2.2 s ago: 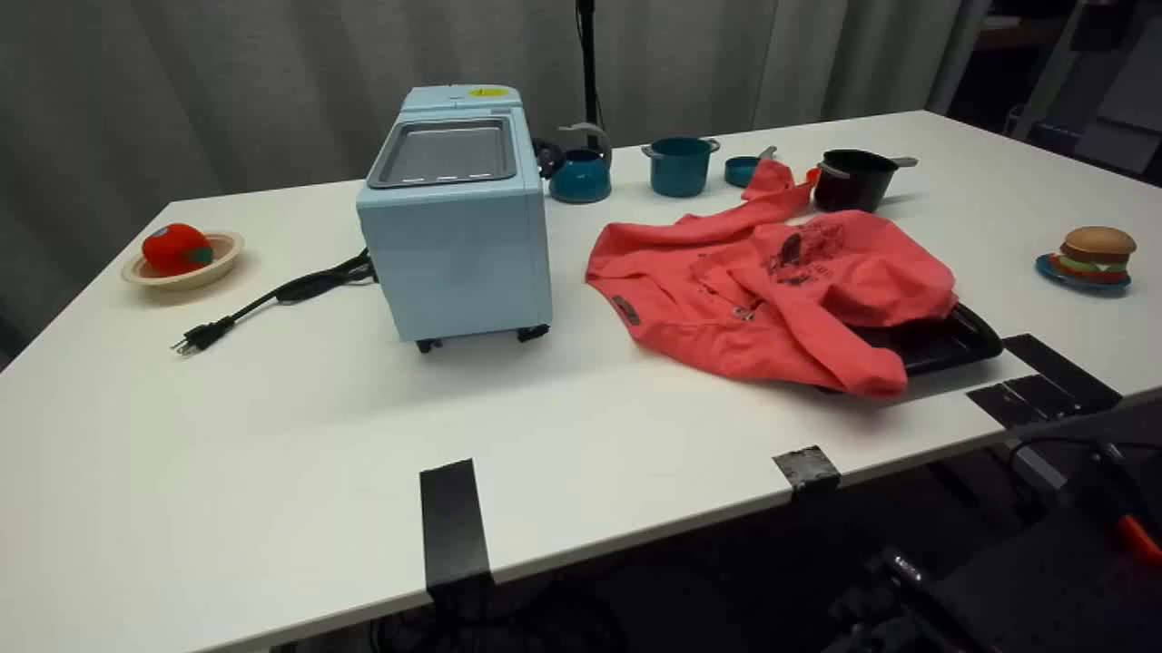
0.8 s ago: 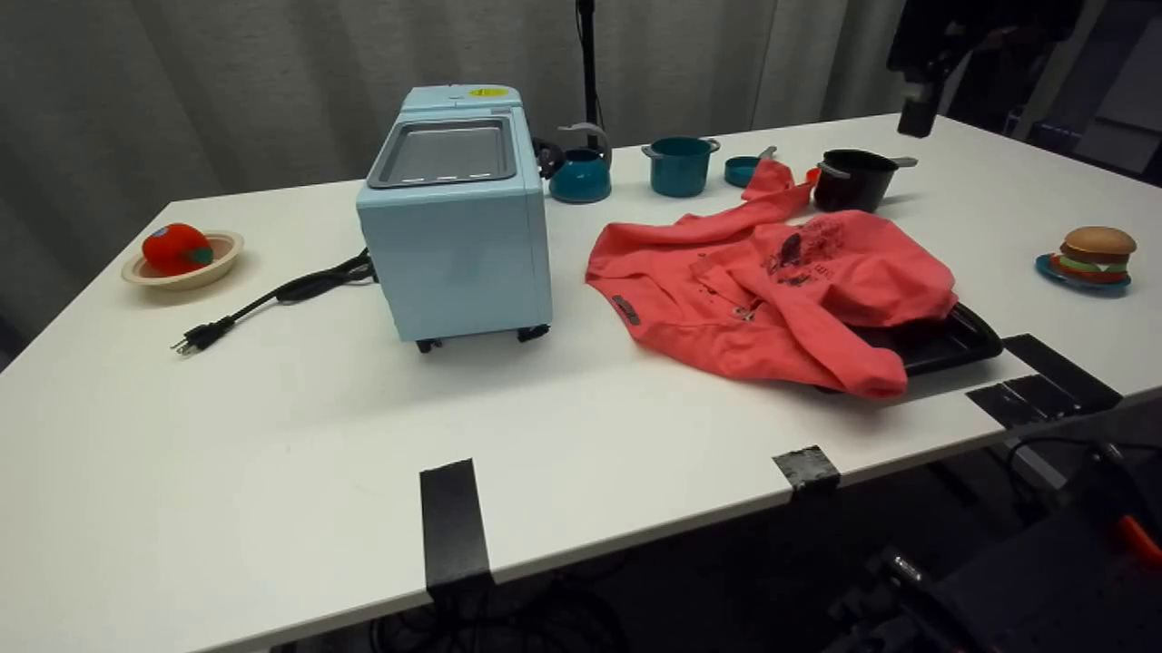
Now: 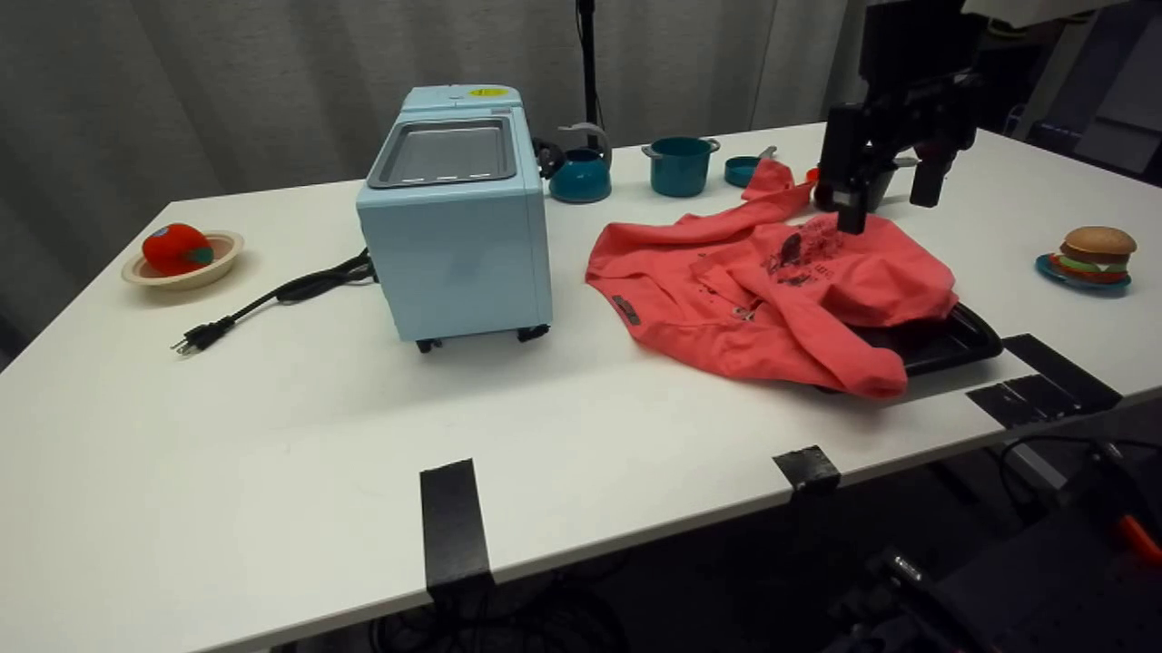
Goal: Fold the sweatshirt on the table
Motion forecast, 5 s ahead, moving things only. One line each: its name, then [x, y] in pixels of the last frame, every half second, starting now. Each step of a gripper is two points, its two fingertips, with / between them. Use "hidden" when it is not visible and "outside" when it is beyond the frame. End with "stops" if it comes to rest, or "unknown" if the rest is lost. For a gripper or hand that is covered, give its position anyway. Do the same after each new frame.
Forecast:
red sweatshirt: [777, 285] [777, 285] [777, 285] [777, 285] [775, 285] [770, 274] [766, 264] stops
gripper: [923, 204]/[856, 230] [900, 249]/[837, 277] [874, 312]/[820, 343] [870, 363]/[829, 394] [845, 369]/[830, 380] [808, 306]/[803, 309] [756, 230]/[751, 232] [741, 184]/[715, 191] [781, 128]/[723, 137] [818, 134]/[759, 135] [816, 169]/[759, 168]

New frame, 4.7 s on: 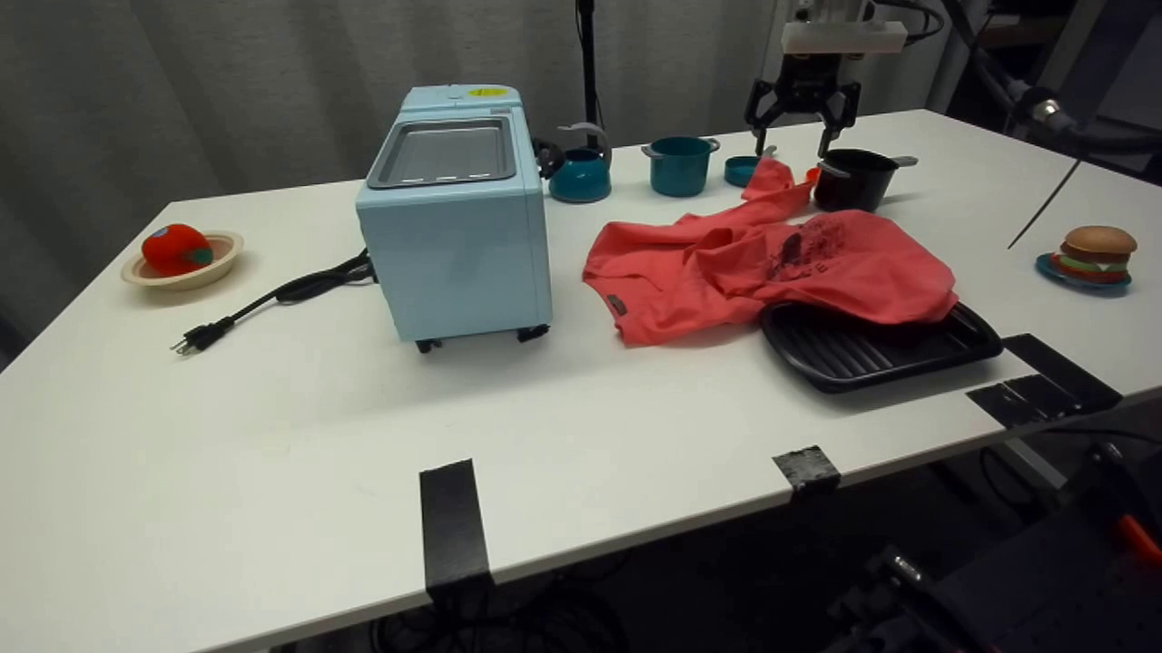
gripper: [821, 158]/[763, 157] [810, 171]/[753, 170] [808, 173]/[752, 172] [802, 167]/[747, 166] [803, 170]/[748, 169] [810, 170]/[755, 169] [815, 172]/[759, 171] [818, 165]/[761, 167] [838, 153]/[781, 159] [877, 135]/[814, 141] [862, 149]/[802, 155]

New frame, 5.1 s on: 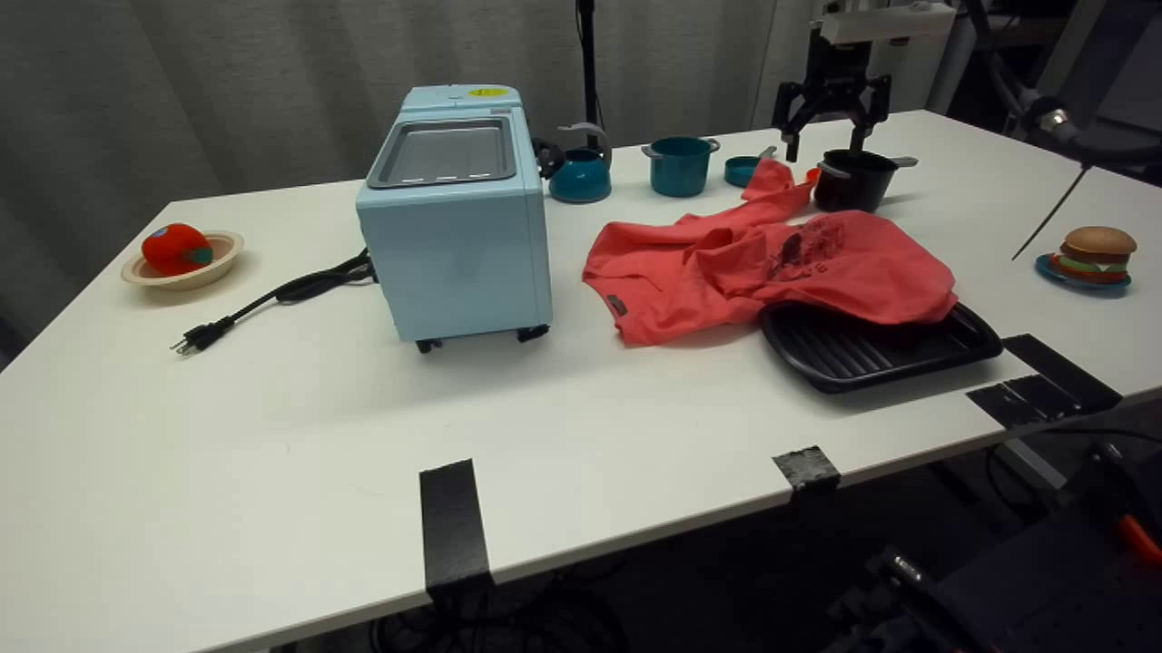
gripper: [855, 156]/[797, 162] [805, 206]/[752, 210] [786, 195]/[735, 197] [782, 215]/[750, 216] [764, 213]/[761, 213] [739, 174]/[736, 174] [737, 165]/[734, 165] [752, 162]/[750, 163] [755, 184]/[741, 189] [796, 176]/[751, 188] [869, 168]/[814, 181]

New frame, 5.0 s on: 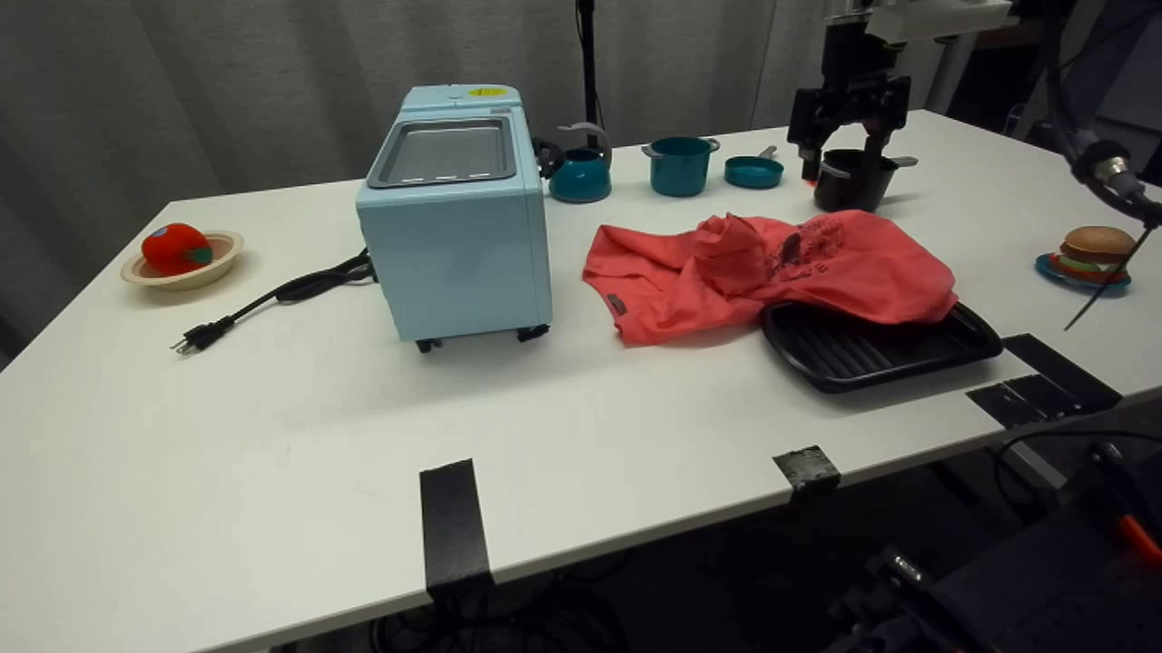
red sweatshirt: [764, 272] [765, 273] [767, 274] [771, 275] [773, 271] [766, 266] [729, 265] [709, 269] [697, 275] stops
gripper: [869, 168]/[814, 181] [904, 200]/[849, 210] [912, 243]/[859, 253] [901, 249]/[869, 254] [868, 234]/[863, 235] [794, 191]/[789, 191] [714, 186]/[709, 186] [643, 175]/[638, 175] [647, 190]/[619, 190] [693, 180]/[648, 183] [778, 218]/[740, 235]

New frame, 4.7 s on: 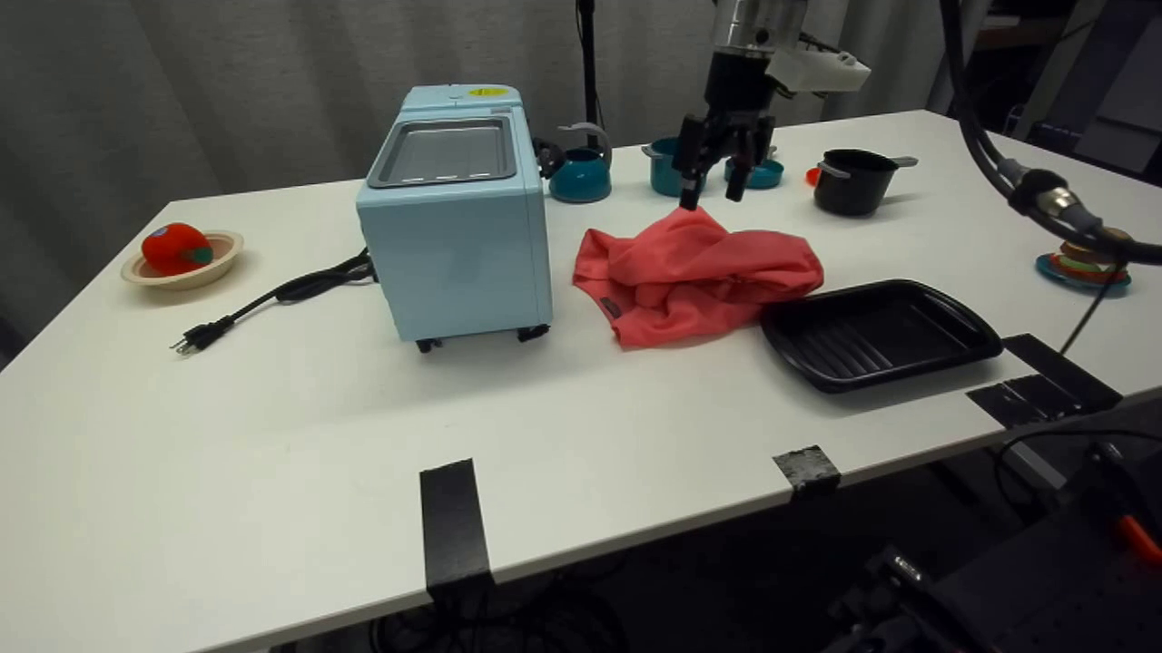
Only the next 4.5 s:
red sweatshirt: [695, 276] [695, 276] [694, 277] [693, 277] [689, 273] [682, 271] [667, 274] [655, 281] stops
gripper: [733, 201]/[691, 210] [799, 224]/[767, 244] [802, 276]/[791, 283] [790, 275]/[790, 275] [749, 226]/[749, 226] [699, 216]/[698, 217] [648, 210]/[647, 210] [627, 191]/[612, 192] [686, 147]/[649, 152] [779, 83]/[734, 96]

